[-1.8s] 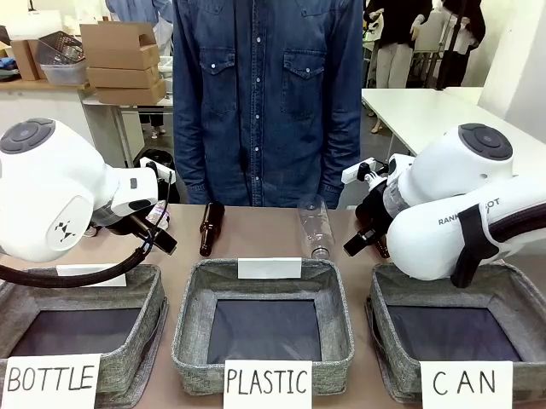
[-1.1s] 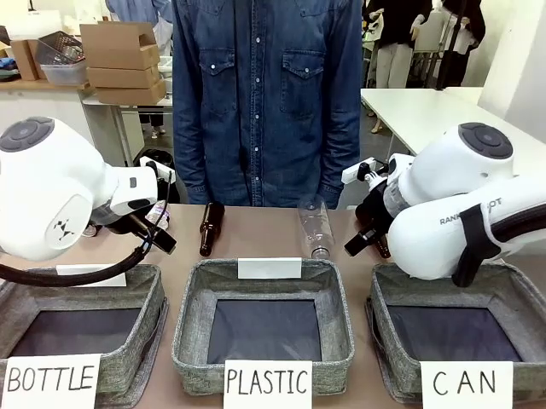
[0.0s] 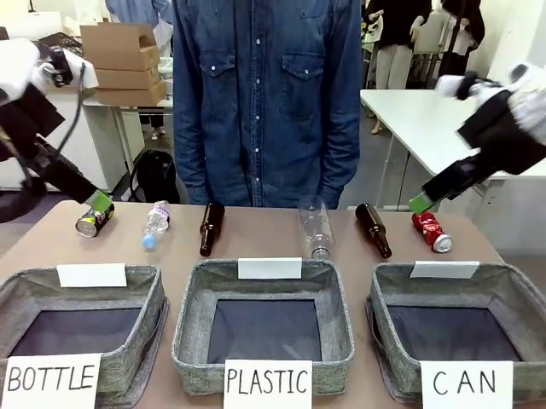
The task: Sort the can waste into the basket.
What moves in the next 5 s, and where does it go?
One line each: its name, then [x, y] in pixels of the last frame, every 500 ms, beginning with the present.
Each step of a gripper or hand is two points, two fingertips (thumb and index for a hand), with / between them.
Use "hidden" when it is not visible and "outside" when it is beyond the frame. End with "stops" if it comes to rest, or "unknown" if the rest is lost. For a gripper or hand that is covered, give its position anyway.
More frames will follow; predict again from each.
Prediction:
brown glass bottle: [212, 228] [212, 228] [212, 228] [212, 228] [221, 202] [233, 169] [246, 113] [256, 26] [172, 152] [78, 306] [65, 331]
hand on the left: outside outside outside [222, 198]/[211, 204] [228, 174]/[220, 189] [235, 144]/[231, 172] [240, 99]/[242, 125] [235, 38]/[248, 32] [173, 145]/[171, 154] [98, 282]/[95, 301] [91, 300]/[94, 322]
robot's left gripper: [103, 203]/[76, 175] [35, 202]/[48, 209] [0, 101]/[33, 142] outside/[23, 148] outside/[25, 152] outside/[24, 150] outside/[24, 150] outside/[25, 150] outside/[24, 149] outside outside
robot's right gripper: [446, 193]/[415, 206] [492, 193]/[494, 159] [478, 189]/[487, 138] [480, 189]/[495, 134] [494, 226]/[471, 200] [543, 203]/[508, 182] [512, 201]/[473, 198] [453, 212]/[425, 207] [451, 211]/[424, 205] [429, 222]/[403, 217] [430, 218]/[404, 215]

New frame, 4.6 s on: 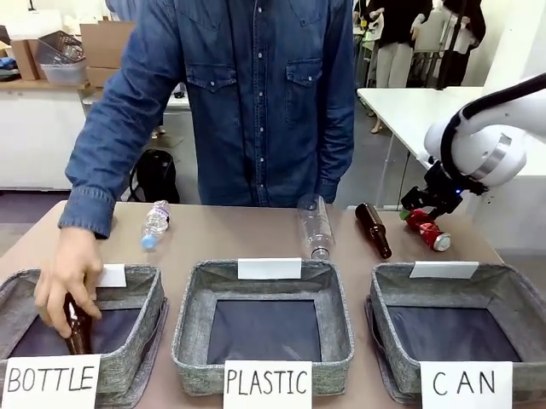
crushed red can: [427, 229] [427, 229] [427, 229] [439, 220] [451, 211] [473, 202] [512, 254] [521, 278] [505, 308] [483, 343] [479, 350]
brown glass bottle: [74, 322] [63, 333] [53, 331] stops
brown glass bottle: [373, 229] [373, 229] [373, 229] [373, 229] [373, 229] [373, 229] [373, 229] [373, 229] [376, 228] [379, 227] [346, 172]
hand on the left: [92, 298]/[97, 316] [91, 300]/[93, 323] [161, 175]/[150, 174] outside outside outside outside outside outside outside outside
hand on the right: outside outside outside outside outside outside outside [311, 196]/[322, 206] [332, 205]/[349, 213] [357, 216]/[384, 222] [337, 157]/[365, 172]
robot's right gripper: [428, 222]/[402, 217] [430, 218]/[403, 215] [428, 219]/[404, 217] [422, 221]/[406, 221] [423, 221]/[408, 221] [453, 192]/[441, 192] [480, 243]/[494, 252] [485, 272]/[506, 289] [484, 265]/[512, 287] [475, 251]/[502, 273] [442, 201]/[462, 180]

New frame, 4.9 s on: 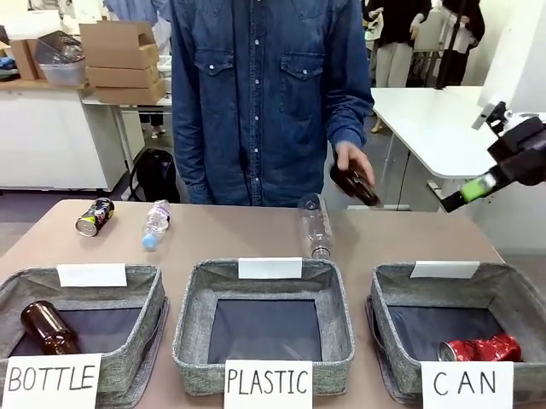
brown glass bottle: [354, 184] [314, 122] [274, 59] [248, 22] [204, 91] [142, 219] [92, 322] stops
hand on the left: outside outside [247, 37]/[270, 58] [239, 16]/[256, 27] [203, 79]/[205, 86] [152, 209]/[136, 221] [115, 295]/[86, 309] [163, 172]/[142, 181] outside outside outside
hand on the right: [343, 168]/[373, 183] [313, 116]/[333, 126] [283, 63]/[292, 69] [280, 97]/[276, 101] [294, 152]/[288, 156] [307, 183]/[308, 188] [317, 207]/[324, 214] outside outside outside outside
robot's left gripper: outside [38, 105]/[64, 151] [28, 114]/[57, 159] [28, 114]/[57, 160] outside/[18, 147] outside outside outside outside/[14, 175] outside/[5, 181] [47, 191]/[24, 196]
robot's right gripper: [446, 212]/[463, 201] [472, 165]/[509, 118] [459, 172]/[492, 128] stops

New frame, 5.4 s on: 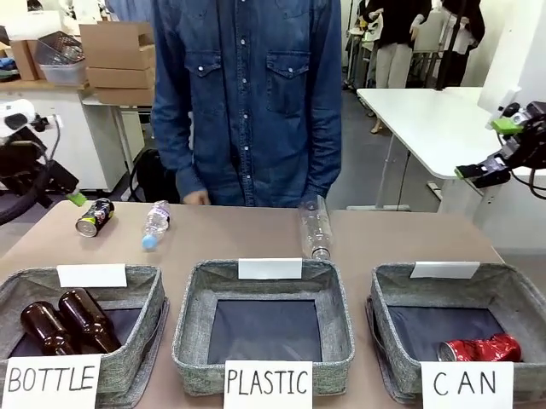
black printed can: [95, 217] [95, 217] [95, 217] [95, 217] [95, 217] [95, 217] [96, 217] [96, 217] [92, 208] [86, 197] [71, 199]
small plastic bottle with blue cap: [156, 224] [156, 224] [156, 224] [206, 144] [243, 38] [244, 69] [238, 187] [232, 305] [230, 329] stops
hand on the left: [208, 205]/[200, 210] [180, 189]/[165, 200] [169, 227]/[148, 230] [208, 135]/[194, 156] [226, 33]/[246, 37] [228, 60]/[247, 64] [239, 145]/[249, 156] [250, 231]/[251, 247] outside outside outside
robot's left gripper: [80, 203]/[50, 204] [82, 203]/[53, 203] [62, 204]/[40, 204] [16, 205]/outside [96, 212]/[72, 210] [99, 214]/[70, 208] [113, 219]/[87, 213] [103, 220]/[101, 220] [101, 219]/[98, 218] [100, 207]/[89, 205] [90, 204]/[87, 199]

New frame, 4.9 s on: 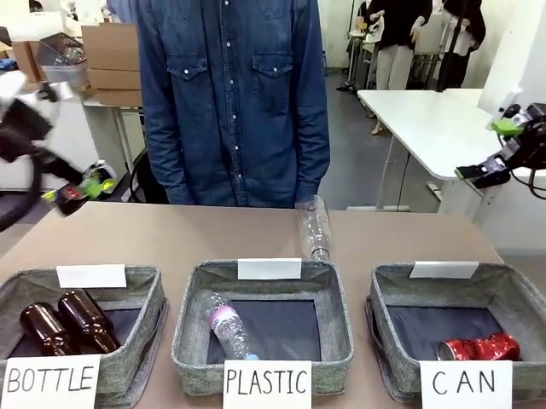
black printed can: [81, 187] [29, 245] [47, 239] [249, 233] [440, 249] [499, 293] [475, 273] [424, 305] [439, 322] stops
large clear plastic bottle: [316, 228] [316, 228] [316, 228] [317, 228] hidden [264, 57] [266, 52] [267, 54] [268, 55] hidden [278, 118]
hand on the right: outside [299, 206]/[308, 213] [309, 178]/[330, 199] [296, 213]/[322, 218] outside [289, 68]/[261, 89] [290, 63]/[263, 86] [291, 65]/[264, 88] [292, 66]/[265, 89] outside [293, 109]/[280, 138]
robot's left gripper: [100, 189]/[93, 186] [27, 265]/[42, 251] [54, 254]/[63, 243] [257, 259]/[265, 235] [441, 257]/[449, 235] [512, 318]/[518, 300] [500, 291]/[513, 253] [495, 293]/[507, 257] [458, 321]/[474, 283] [304, 320]/[316, 277] [100, 264]/[109, 260]
robot's right gripper: [460, 172]/[493, 128] [460, 172]/[493, 128] [461, 172]/[494, 128] outside outside outside outside outside outside outside [527, 184]/outside

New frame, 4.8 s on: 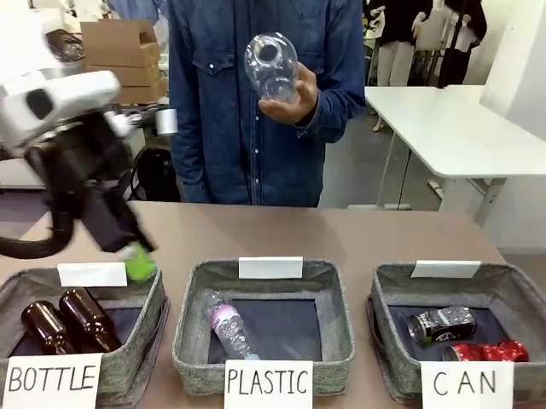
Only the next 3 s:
large clear plastic bottle: [273, 70] [285, 189] [282, 244] [280, 299] [279, 321] stops
hand on the right: [298, 84]/[260, 103] [287, 148]/[310, 191] [277, 205]/[298, 242] [267, 261]/[287, 292] [271, 268]/[288, 292] [285, 242]/[298, 259] [299, 216]/[308, 225]
robot's left gripper: [164, 278]/[171, 253] [42, 203]/[62, 228] [11, 153]/[35, 191] [24, 167]/[45, 203] stops
robot's right gripper: outside [451, 194]/[479, 149] [423, 180]/[442, 134] [423, 190]/[443, 144] stops

